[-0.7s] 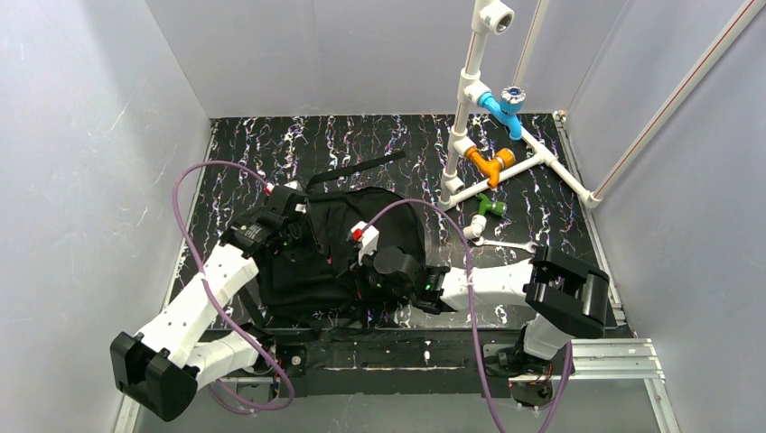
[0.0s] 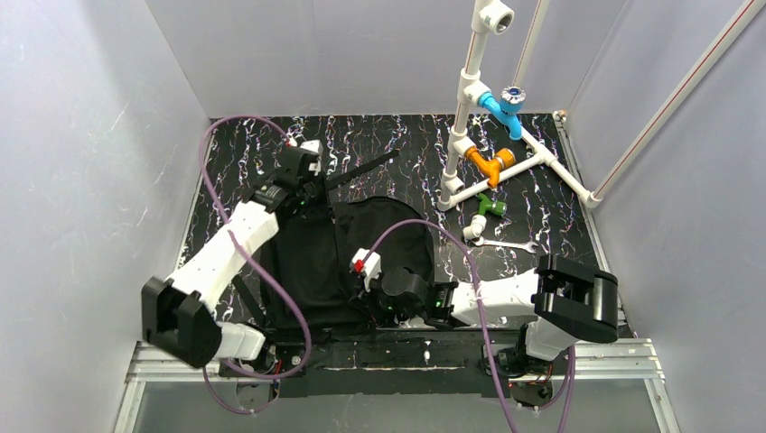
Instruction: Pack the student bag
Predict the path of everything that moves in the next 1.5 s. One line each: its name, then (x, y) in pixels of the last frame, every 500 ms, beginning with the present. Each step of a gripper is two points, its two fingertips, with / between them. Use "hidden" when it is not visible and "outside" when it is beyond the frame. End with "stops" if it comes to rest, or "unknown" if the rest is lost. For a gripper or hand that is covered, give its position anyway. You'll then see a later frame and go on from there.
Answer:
black fabric backpack: (345, 263) (328, 239) (310, 204) (305, 201)
left gripper: (328, 201)/(321, 205) (315, 163)/(304, 167) (292, 122)/(278, 129) (291, 111)/(268, 124)
right gripper: (354, 295)/(357, 306) (325, 270)/(328, 281) (305, 210)/(310, 225) (342, 163)/(348, 183)

